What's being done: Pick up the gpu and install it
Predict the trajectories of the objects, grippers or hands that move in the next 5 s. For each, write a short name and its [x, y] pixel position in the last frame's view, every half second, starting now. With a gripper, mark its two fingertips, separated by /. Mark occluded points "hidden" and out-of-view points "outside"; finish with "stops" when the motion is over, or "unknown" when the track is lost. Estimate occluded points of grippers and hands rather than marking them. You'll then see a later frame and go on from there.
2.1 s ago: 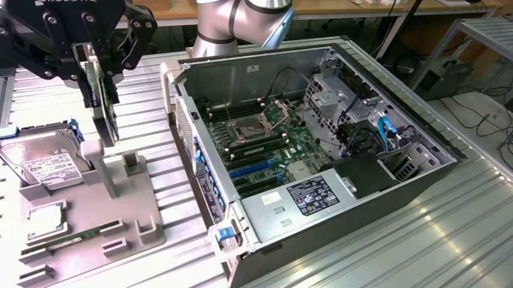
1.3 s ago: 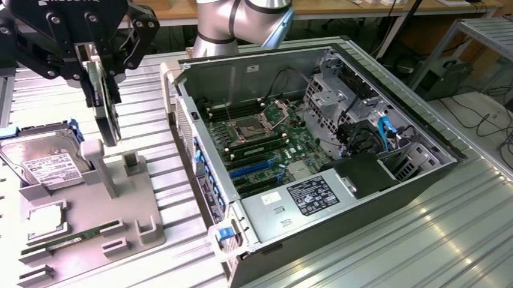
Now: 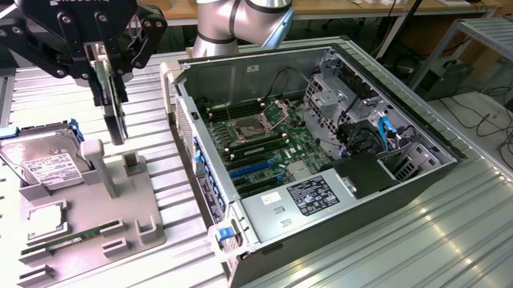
graphics card: [111, 98] [114, 97] [117, 97] [121, 97] [124, 96] [128, 96] [131, 95] [135, 94] [138, 94] [142, 93] [145, 93]
gripper: [121, 97]/[104, 100] [123, 97]/[106, 100] [126, 97]/[109, 99] [129, 96]/[112, 99] [133, 95]/[116, 98] [136, 95]/[119, 98] [139, 95]/[122, 97] [142, 94]/[125, 97] [145, 94]/[128, 96] [147, 93]/[131, 96] [150, 93]/[134, 95]

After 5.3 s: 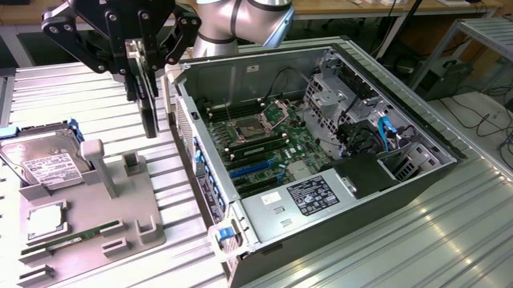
graphics card: [147, 93] [150, 92] [154, 92] [157, 91] [161, 91] [165, 90] [169, 89] [172, 89] [177, 88] [182, 88] [187, 87]
gripper: [152, 92]/[136, 95] [155, 92]/[139, 94] [158, 91]/[142, 94] [162, 91]/[147, 93] [166, 90]/[150, 93] [169, 90]/[154, 92] [173, 89]/[158, 92] [176, 89]/[161, 91] [180, 88]/[166, 90] [186, 87]/[172, 89] [193, 86]/[178, 88]

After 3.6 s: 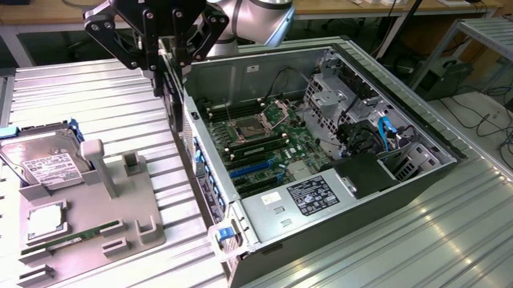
graphics card: [173, 89] [178, 88] [183, 88] [188, 87] [194, 87] [199, 86] [204, 85] [210, 85] [215, 84] [221, 83] [225, 83]
gripper: [177, 89]/[162, 91] [181, 88]/[166, 90] [189, 87]/[175, 89] [193, 86]/[179, 88] [197, 85]/[183, 88] [201, 85]/[187, 87] [208, 84]/[194, 86] [214, 83]/[201, 85] [218, 82]/[205, 84] [221, 82]/[208, 84] [225, 81]/[213, 83]

